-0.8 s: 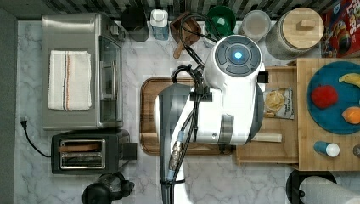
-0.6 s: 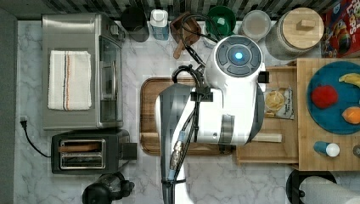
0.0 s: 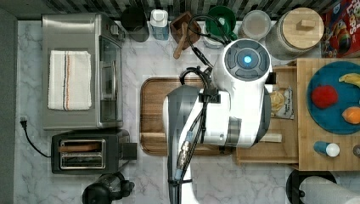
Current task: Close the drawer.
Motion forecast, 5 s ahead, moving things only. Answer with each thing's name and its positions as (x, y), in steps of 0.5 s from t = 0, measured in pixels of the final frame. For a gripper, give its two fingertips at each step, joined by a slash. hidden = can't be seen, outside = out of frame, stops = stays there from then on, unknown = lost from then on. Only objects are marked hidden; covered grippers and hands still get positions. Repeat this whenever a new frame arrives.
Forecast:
wooden drawer with black handle: (266, 114) (266, 114) (266, 114) (266, 114) (266, 114) (266, 114) (266, 114) (266, 114) (268, 114) (276, 114) (296, 114)
gripper: (224, 94)/(217, 88) (227, 102)/(203, 93) (211, 109)/(193, 107) (203, 115)/(198, 115) (199, 108)/(194, 108) (196, 110)/(191, 110) (199, 114)/(195, 114) (208, 114)/(204, 115) (222, 114)/(217, 115) (227, 111)/(222, 112) (246, 105)/(241, 106)

